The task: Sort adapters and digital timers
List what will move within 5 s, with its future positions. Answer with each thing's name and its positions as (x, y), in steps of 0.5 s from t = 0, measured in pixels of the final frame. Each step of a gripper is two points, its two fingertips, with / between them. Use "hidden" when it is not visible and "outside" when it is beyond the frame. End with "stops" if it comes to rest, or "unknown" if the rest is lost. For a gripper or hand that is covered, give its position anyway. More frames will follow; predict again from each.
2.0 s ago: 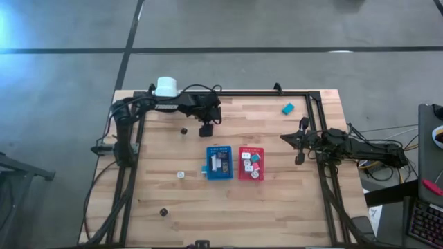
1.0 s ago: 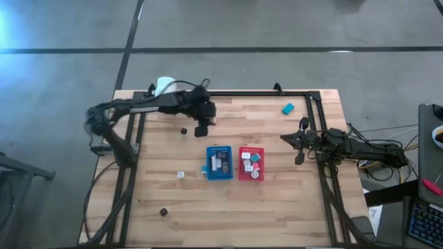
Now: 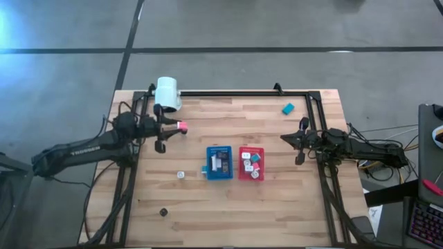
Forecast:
pink digital timer: (182, 125) (211, 127) (239, 151) (247, 157) stops
robot's left gripper: (182, 123)/(182, 129) (210, 124)/(211, 130) (243, 149)/(242, 155) (251, 154)/(250, 159) (251, 149)/(248, 164) (240, 146)/(236, 159) (199, 131)/(199, 132) (179, 136)/(179, 136) (178, 137)/(178, 138) (178, 138)/(178, 138) (175, 128)/(175, 128)

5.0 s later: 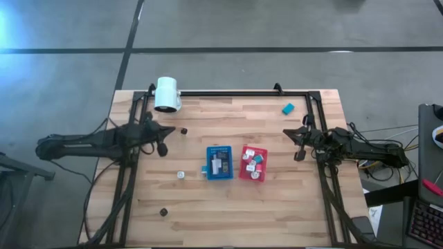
black and white digital timer: (184, 131) (184, 131) hidden hidden hidden hidden hidden (183, 134) (182, 136) (201, 143) (233, 153)
robot's left gripper: (175, 128)/(175, 128) (181, 122)/(181, 128) (182, 120)/(180, 133) (184, 125)/(181, 137) (188, 126)/(185, 137) (185, 130)/(184, 135) (193, 132)/(192, 138) (193, 129)/(193, 136) (185, 134)/(184, 141) (191, 134)/(190, 141) (237, 153)/(235, 159)

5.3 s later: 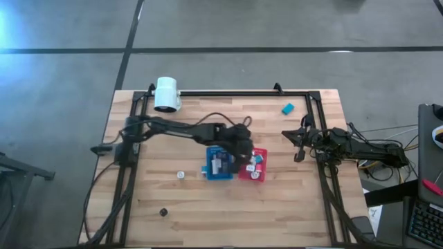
black and white digital timer: (252, 158) (258, 160) (259, 163) stops
robot's left gripper: (252, 156)/(250, 162) (256, 158)/(254, 163) (254, 154)/(247, 170) (215, 138)/(213, 149) (188, 144)/(188, 144) (182, 144)/(182, 144) (183, 150)/(183, 150) (180, 160)/(180, 164) (182, 167)/(181, 180) (183, 169)/(181, 182) (183, 173)/(181, 179)

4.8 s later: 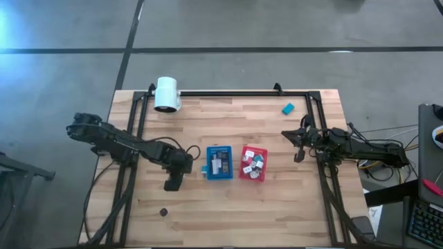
green digital timer: hidden hidden hidden (177, 156) (182, 149) (221, 161) (237, 165) (246, 167) (254, 169) stops
robot's left gripper: (183, 172)/(181, 181) (186, 172)/(184, 178) (185, 160)/(183, 167) (178, 156)/(176, 162) (181, 148)/(180, 155) (222, 161)/(220, 168) (258, 163)/(256, 169) (258, 165)/(255, 173) (261, 160)/(255, 175) (227, 142)/(226, 146) (184, 135)/(184, 135)

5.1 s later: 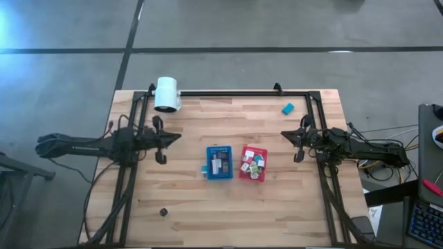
teal adapter: (288, 109) (288, 109) (288, 109) hidden (288, 109) (288, 109) (288, 109) (273, 104) (264, 115) (269, 126) (275, 127)
robot's right gripper: (281, 133)/(281, 133) (282, 129)/(282, 129) (280, 118)/(280, 118) (285, 109)/(287, 107) (282, 114)/(290, 107) (283, 114)/(293, 106) (283, 115)/(290, 109) (271, 108)/(276, 103) (256, 119)/(256, 109) (272, 131)/(273, 119) (272, 134)/(274, 123)

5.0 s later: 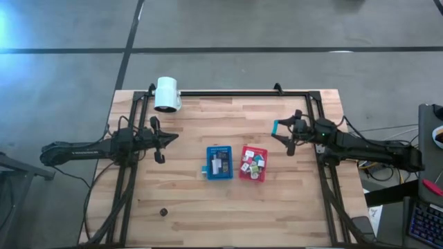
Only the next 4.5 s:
teal adapter: (275, 127) (262, 129) (245, 140) (226, 158) hidden hidden (225, 163) stops
robot's right gripper: (272, 134)/(274, 123) (262, 135)/(265, 123) (240, 150)/(239, 137) (224, 162)/(222, 149) (222, 166)/(221, 154) (220, 168)/(220, 151) (219, 164)/(217, 148) (248, 154)/(247, 147) (271, 144)/(271, 144) (276, 139)/(276, 139)

